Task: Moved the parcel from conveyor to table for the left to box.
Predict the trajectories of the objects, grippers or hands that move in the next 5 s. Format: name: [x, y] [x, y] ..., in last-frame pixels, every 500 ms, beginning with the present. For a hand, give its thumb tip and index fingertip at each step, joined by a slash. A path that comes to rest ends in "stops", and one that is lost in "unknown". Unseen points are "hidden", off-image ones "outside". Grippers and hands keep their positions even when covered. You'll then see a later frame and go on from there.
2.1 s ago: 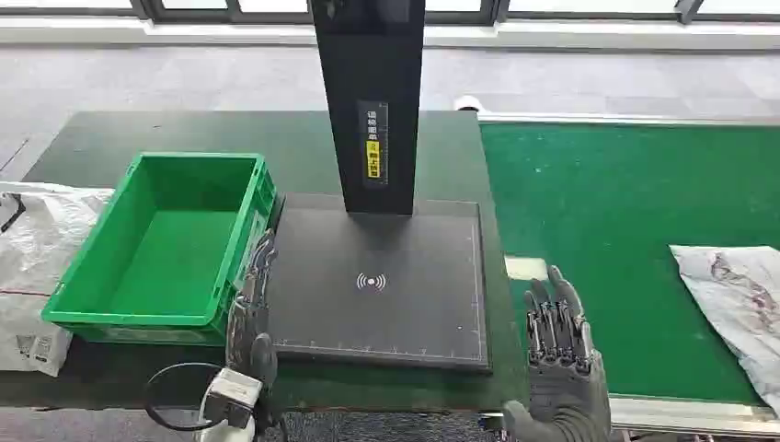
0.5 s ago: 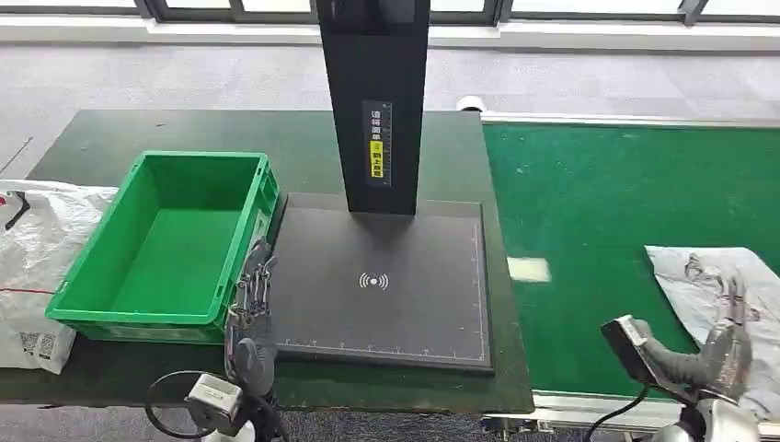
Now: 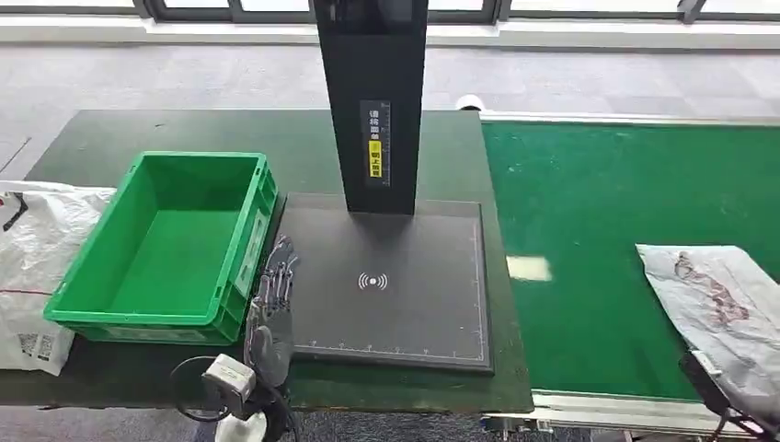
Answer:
grey parcel with red print: [719, 316] [712, 316] [706, 315] [696, 313] [681, 298] [665, 288] [606, 267] [518, 231] [476, 223] [428, 237] [387, 251]
left robot hand: [262, 330]/[285, 238] [267, 326]/[296, 241] [281, 323]/[307, 241] [291, 314]/[317, 237] [291, 319]/[316, 242] [282, 325]/[308, 247] [269, 322]/[294, 245] [263, 313]/[282, 239] [271, 303]/[289, 231] [275, 294]/[295, 226] [277, 291]/[300, 223]
right robot hand: [695, 355]/[778, 330] [709, 342]/[775, 339] [688, 352]/[748, 340] [683, 356]/[731, 348] [684, 336]/[728, 327] [682, 319]/[723, 300] [638, 295]/[672, 264] [555, 249]/[582, 204] [505, 227]/[525, 181] [457, 231]/[471, 187] [424, 240]/[434, 195]

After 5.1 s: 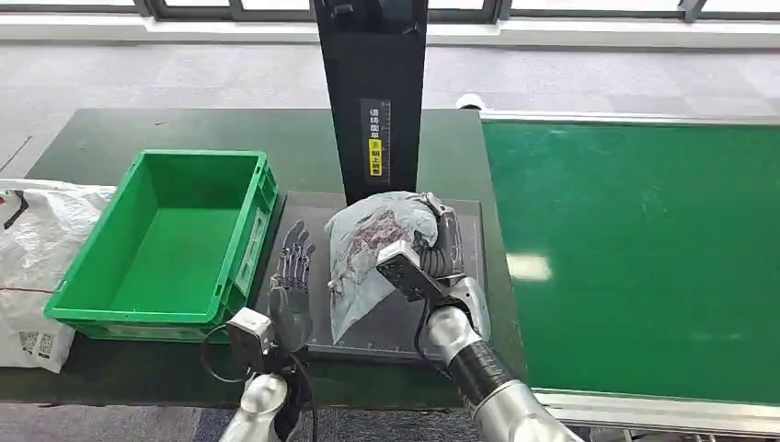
grey parcel with red print: [379, 254] [375, 263] [373, 274] [382, 292] [390, 308] [399, 310] [415, 310] [417, 310] [413, 309] [408, 304] [420, 297]
long grey parcel with red print: hidden hidden hidden hidden [777, 267] [773, 269] [771, 272] [768, 275] [765, 278] [763, 282] [760, 286]
left robot hand: [278, 291]/[301, 222] [280, 291]/[304, 221] [279, 291]/[302, 217] [280, 291]/[298, 217] [299, 298]/[308, 224] [379, 332]/[379, 253] [423, 341]/[430, 273] [433, 335]/[444, 280] [436, 324]/[444, 287] [416, 311]/[407, 276] [397, 299]/[378, 266]
right robot hand: [417, 242]/[427, 197] [408, 253]/[410, 199] [396, 276]/[420, 205] [410, 313]/[447, 233] [423, 344]/[473, 255] [440, 366]/[498, 254] [463, 421]/[520, 260] [463, 433]/[517, 265] [462, 436]/[508, 259] stops

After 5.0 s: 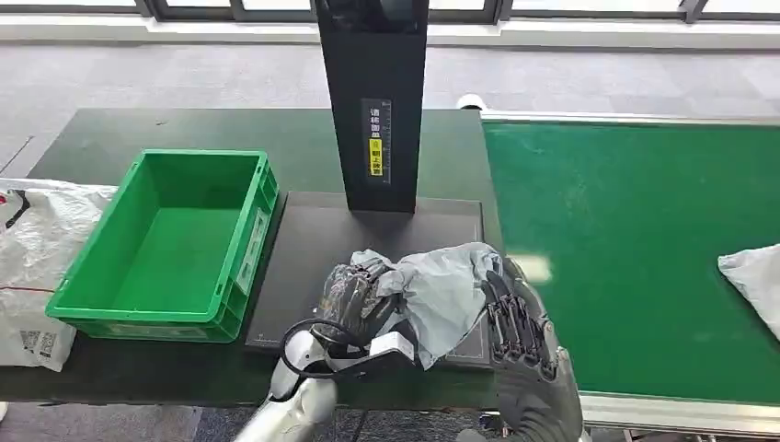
grey parcel with red print: [420, 297] [345, 234] [229, 138] [67, 92] [125, 153] [173, 183] [219, 205] [228, 210] stops
long grey parcel with red print: [760, 286] [758, 291] [753, 295] [750, 300] [745, 305] [741, 309] [737, 313] [731, 315] [725, 318] [720, 319] [715, 320]
left robot hand: [397, 299]/[378, 266] [314, 252]/[290, 220] [208, 147]/[172, 126] [61, 79]/[18, 85] [114, 137]/[69, 134] [152, 158]/[104, 147] [187, 170]/[135, 150] [168, 173]/[134, 151] [161, 243]/[154, 196] [173, 299]/[185, 224] [189, 317]/[213, 221]
right robot hand: [462, 435]/[508, 258] [463, 436]/[507, 256] [479, 429]/[519, 248] [478, 421]/[514, 243] [466, 408]/[496, 240] [461, 409]/[493, 247] [458, 413]/[493, 256] [458, 416]/[494, 258] [500, 361]/[558, 251] [600, 343]/[667, 284] [719, 375]/[778, 348]

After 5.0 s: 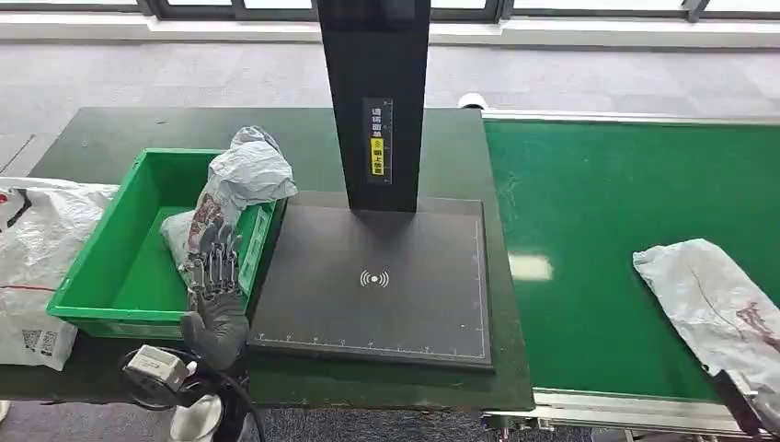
long grey parcel with red print: [715, 320] [706, 320] [699, 320] [692, 320] [682, 319] [664, 304] [682, 241] [693, 215] [518, 222] [431, 243] [419, 249]
left robot hand: [189, 317]/[213, 221] [193, 304]/[218, 211] [205, 301]/[230, 212] [218, 298]/[243, 213] [227, 297]/[251, 216] [219, 307]/[241, 226] [206, 320]/[225, 235] [201, 322]/[220, 235] [196, 312]/[218, 226] [195, 303]/[219, 219] [198, 300]/[222, 215]
right robot hand: [719, 375]/[778, 348] [729, 366]/[778, 354] [718, 365]/[771, 357] [706, 365]/[762, 359] [696, 364]/[752, 359] [693, 353]/[736, 340] [707, 303]/[750, 297] [714, 294]/[752, 287] [566, 274]/[594, 256] [489, 285]/[511, 258] [478, 289]/[498, 260]

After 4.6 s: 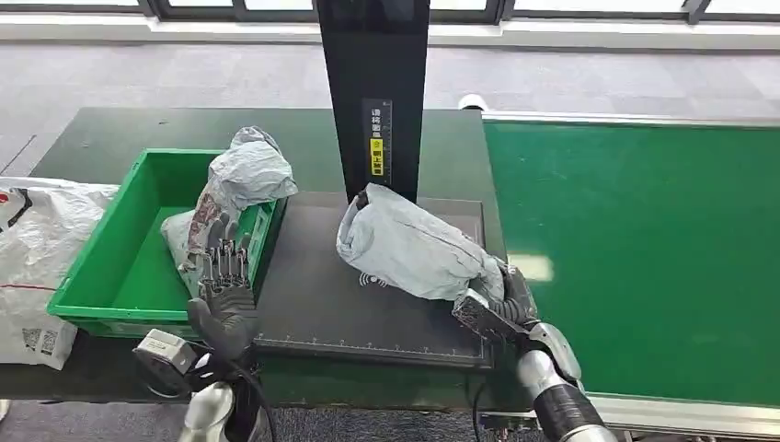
long grey parcel with red print: [420, 248] [418, 249] [408, 264] [409, 289] [411, 300] [411, 300] [411, 302] [411, 305] [402, 295] [387, 277] [333, 242]
left robot hand: [195, 302]/[219, 217] [199, 299]/[223, 215] [208, 290]/[231, 211] [210, 286]/[234, 209] [245, 290]/[268, 211] [333, 322]/[357, 241] [385, 337]/[402, 269] [402, 330]/[404, 285] [390, 321]/[385, 283] [359, 311]/[351, 271] [304, 282]/[284, 252]
right robot hand: [479, 289]/[500, 260] [478, 289]/[497, 260] [469, 301]/[493, 251] [479, 309]/[517, 247] [508, 314]/[561, 243] [536, 339]/[603, 246] [544, 354]/[613, 244] [542, 353]/[608, 235] [543, 353]/[607, 233] [547, 352]/[610, 235] [553, 354]/[615, 238]

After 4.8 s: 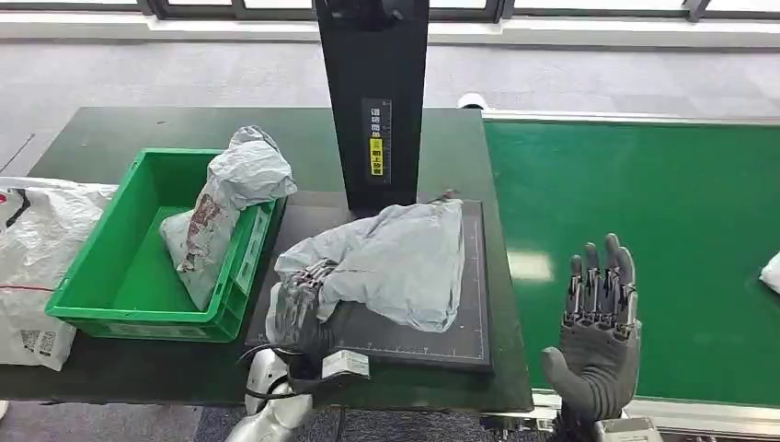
long grey parcel with red print: [378, 266] [265, 205] [182, 172] [157, 180] [161, 190] [175, 208] stops
narrow white parcel: [774, 274] [771, 274] [768, 274] [764, 277] [761, 280] [759, 284] [756, 286] [753, 288] [750, 291] [745, 294] [740, 296]
left robot hand: [340, 305]/[331, 264] [251, 246]/[213, 233] [183, 203]/[137, 203] [161, 191]/[128, 184] [157, 192]/[119, 178] [154, 191]/[101, 163] [156, 224]/[116, 178] [158, 266]/[140, 201] [161, 308]/[163, 223] [148, 319]/[162, 211] [139, 326]/[157, 209]
right robot hand: [550, 352]/[612, 236] [557, 359]/[619, 242] [564, 361]/[625, 244] [566, 360]/[625, 244] [565, 359]/[625, 245] [565, 354]/[626, 245] [578, 342]/[646, 256] [593, 328]/[670, 268] [608, 314]/[693, 281] [646, 330]/[741, 303] [712, 358]/[778, 347]

